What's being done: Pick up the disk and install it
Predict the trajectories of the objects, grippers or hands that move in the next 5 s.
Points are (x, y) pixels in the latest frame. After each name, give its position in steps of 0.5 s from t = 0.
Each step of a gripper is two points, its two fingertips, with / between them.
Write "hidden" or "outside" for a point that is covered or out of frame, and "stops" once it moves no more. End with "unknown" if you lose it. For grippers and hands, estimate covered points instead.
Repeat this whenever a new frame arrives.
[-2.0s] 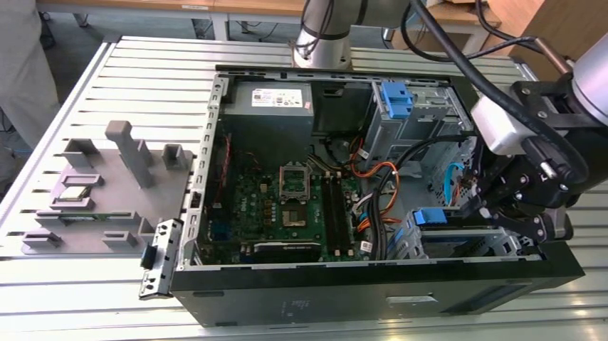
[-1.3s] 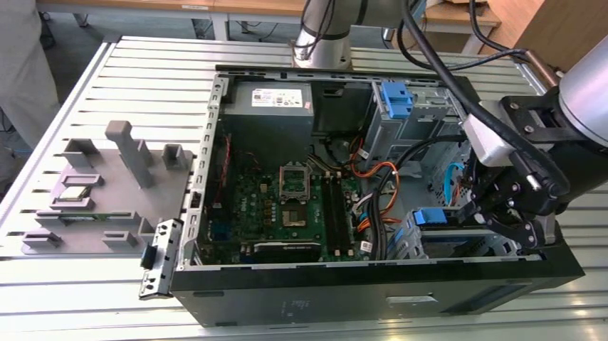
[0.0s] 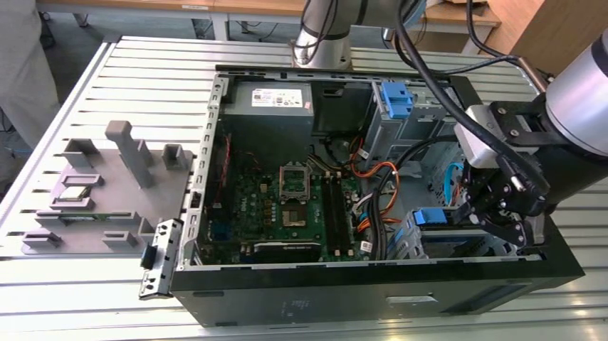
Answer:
gripper: (465, 218)/(465, 219) (463, 220)/(463, 220) (462, 218)/(462, 219) (461, 217)/(461, 217) (459, 218)/(460, 218) (459, 218)/(460, 218) (459, 218)/(459, 218) (459, 218)/(459, 219) (462, 215)/(462, 216) (467, 209)/(467, 210) (472, 203)/(473, 203)

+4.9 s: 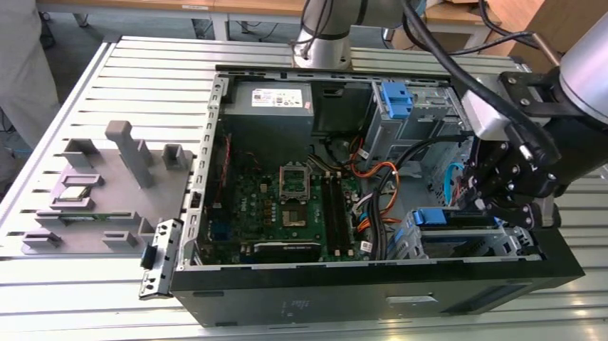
gripper: (471, 204)/(471, 205) (476, 198)/(477, 199) (477, 198)/(477, 198) (477, 197)/(477, 197) (476, 195)/(476, 196) (473, 189)/(478, 202) (471, 183)/(481, 208) stops

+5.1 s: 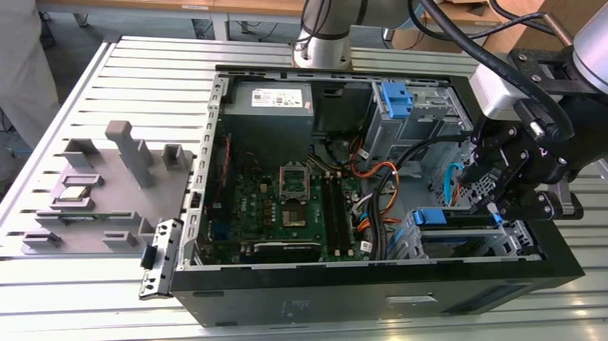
gripper: (471, 180)/(482, 210) (470, 177)/(480, 206) (466, 171)/(477, 199) (464, 167)/(474, 195) (463, 164)/(473, 191) (465, 163)/(475, 189) (470, 162)/(480, 188) (473, 161)/(483, 187) (472, 162)/(482, 188) stops

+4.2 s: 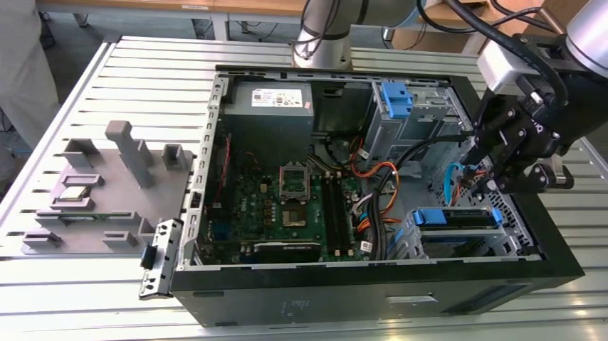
gripper: (472, 164)/(482, 190) (472, 166)/(482, 192) (472, 166)/(482, 192) (472, 168)/(482, 193) (472, 168)/(482, 193) (472, 170)/(481, 192) (474, 176)/(478, 186) (475, 179)/(477, 183) stops

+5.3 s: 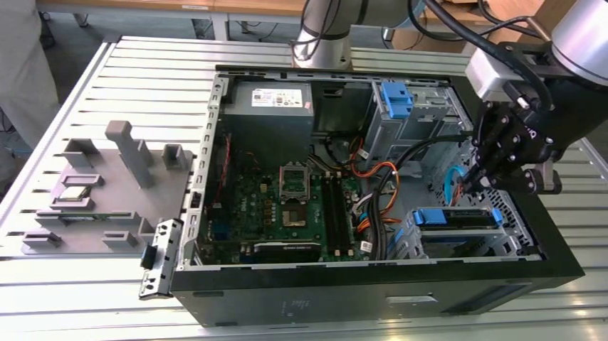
gripper: (474, 183)/(476, 187) (477, 184)/(479, 189) (479, 185)/(482, 190) (481, 187)/(483, 191) (479, 189)/(481, 193) (478, 193)/(479, 197) (477, 197)/(479, 202) (477, 198)/(479, 203) stops

